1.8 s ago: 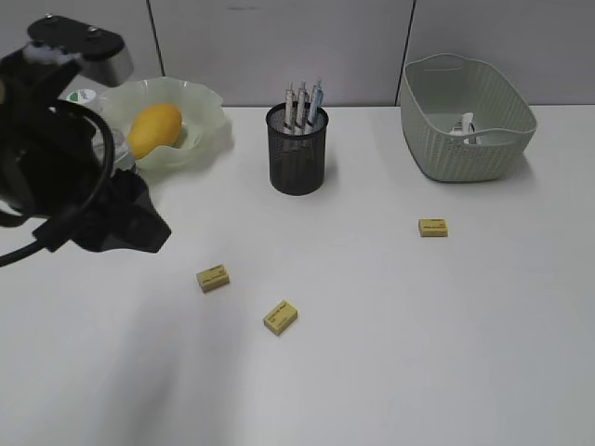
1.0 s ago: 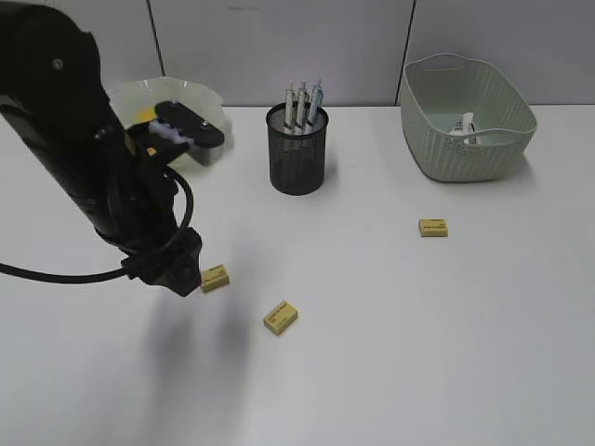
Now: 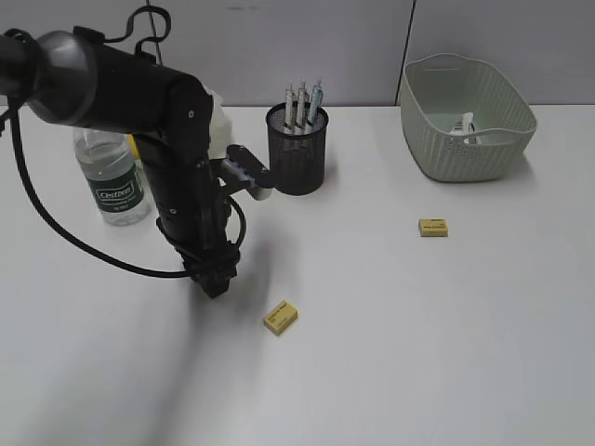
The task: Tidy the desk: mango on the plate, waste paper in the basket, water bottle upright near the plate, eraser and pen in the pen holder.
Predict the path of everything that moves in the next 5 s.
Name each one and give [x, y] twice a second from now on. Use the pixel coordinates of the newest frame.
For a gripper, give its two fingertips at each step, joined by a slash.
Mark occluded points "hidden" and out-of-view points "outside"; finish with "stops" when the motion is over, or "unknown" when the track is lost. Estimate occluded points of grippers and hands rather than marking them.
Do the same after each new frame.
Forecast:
yellow eraser: hidden hidden hidden [203, 276] hidden hidden hidden [302, 176] stops
robot's left gripper: [197, 260]/[217, 289] [204, 268]/[218, 289] [204, 273]/[213, 285] [213, 218]/[224, 229] [276, 72]/[290, 80] [285, 91]/[300, 96] [283, 97]/[307, 102] [278, 82]/[312, 89] [223, 143]/[256, 157] [133, 98]/[178, 113] outside

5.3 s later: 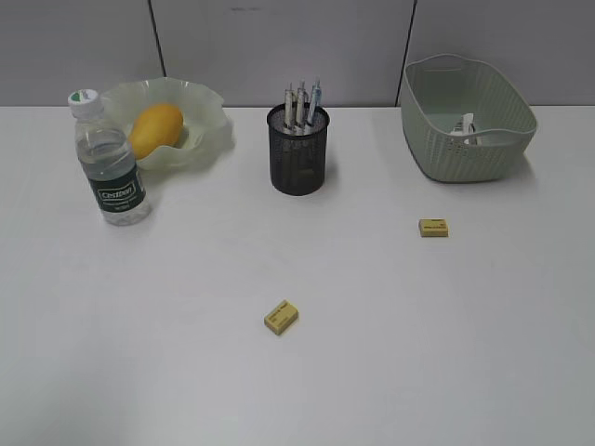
yellow eraser: [433, 228] [433, 228] [433, 228] [433, 228] [433, 228] [433, 228] [435, 228] [438, 230] [387, 150] [324, 81] [307, 99]
robot's right gripper: outside outside outside [477, 222]/[535, 212] [440, 200]/[486, 195] [425, 222]/[467, 219] [416, 228]/[454, 226] [424, 231]/[447, 230] [377, 161]/[401, 158] [302, 75]/[326, 73] [290, 99]/[313, 97]

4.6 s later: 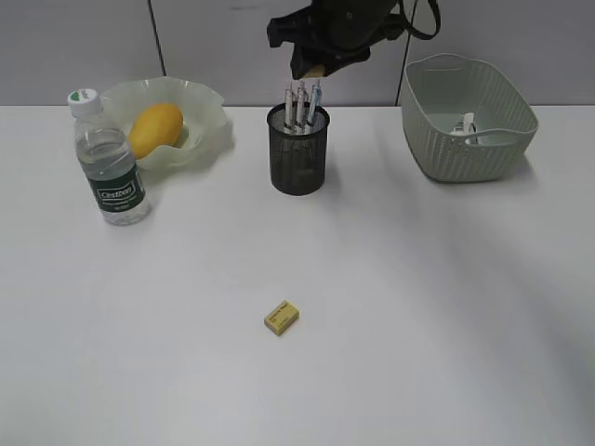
yellow eraser: [312, 70] [305, 107] [298, 144] [294, 164] [294, 164] [294, 164] [294, 164] [294, 164] [294, 164] [294, 164] hidden
robot's left gripper: outside outside outside outside outside outside outside outside [31, 227]/[75, 247] [195, 228]/[232, 251] [250, 279]/[285, 305]
robot's right gripper: [297, 72]/[321, 70] [288, 101]/[314, 98] [287, 101]/[323, 96] [325, 100]/[366, 90] [400, 92]/[449, 79] [579, 197]/outside outside outside stops

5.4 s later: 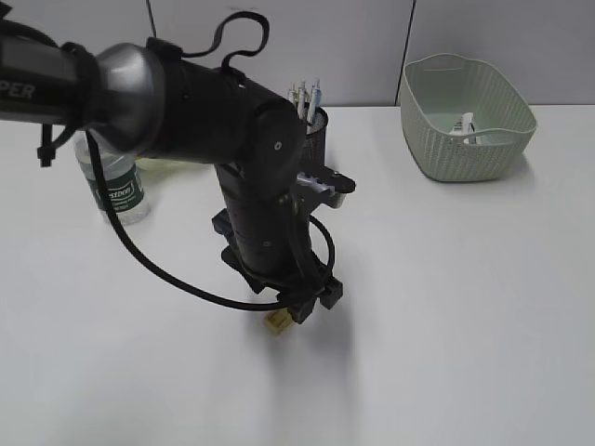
yellow eraser: [281, 317] [281, 317] [281, 317] [281, 316] [289, 244] [297, 175] hidden hidden hidden hidden hidden
robot's left gripper: [266, 287]/[302, 313] [257, 299]/[289, 325] [259, 293]/[291, 318] [256, 302]/[286, 326] [264, 314]/[278, 325] [293, 168]/[308, 177] [270, 82]/[285, 84] [283, 105]/[301, 107] [275, 98]/[308, 102] [187, 79]/[224, 92] [134, 14]/[175, 26]

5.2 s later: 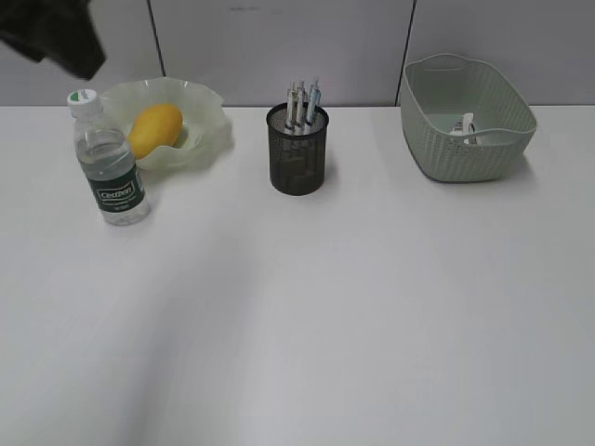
robot's left gripper: [53, 41]/[97, 57] outside stops

